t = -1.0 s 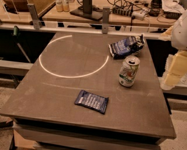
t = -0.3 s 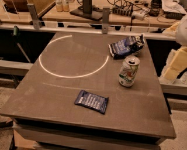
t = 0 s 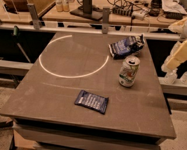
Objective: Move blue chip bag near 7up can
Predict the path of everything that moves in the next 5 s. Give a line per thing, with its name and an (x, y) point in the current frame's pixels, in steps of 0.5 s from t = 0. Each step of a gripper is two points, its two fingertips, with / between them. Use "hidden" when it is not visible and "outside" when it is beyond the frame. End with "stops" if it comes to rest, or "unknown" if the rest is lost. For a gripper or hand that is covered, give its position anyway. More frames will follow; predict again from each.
blue chip bag: (127, 47) (127, 47) (127, 47) (127, 47) (127, 47) (127, 47) (127, 47) (127, 47) (129, 47) (138, 47) (138, 52)
robot gripper: (164, 69)/(169, 28) (161, 62)/(171, 29) (159, 62)/(172, 30) (151, 55)/(160, 34) (142, 48)/(148, 37) (135, 43)/(138, 40) (131, 44)/(134, 43) (127, 45)/(129, 46) (127, 46)/(129, 47) (135, 46)/(137, 47) (135, 50)/(137, 52)

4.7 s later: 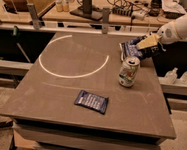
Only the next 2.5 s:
blue chip bag: (141, 48) (137, 55) (137, 58) (139, 61) (141, 62) (142, 62)
robot gripper: (137, 47)/(139, 48) (134, 52)/(136, 53) (134, 56)/(136, 57) (135, 59)/(137, 60) (142, 58)/(144, 59) (148, 55)/(150, 57)

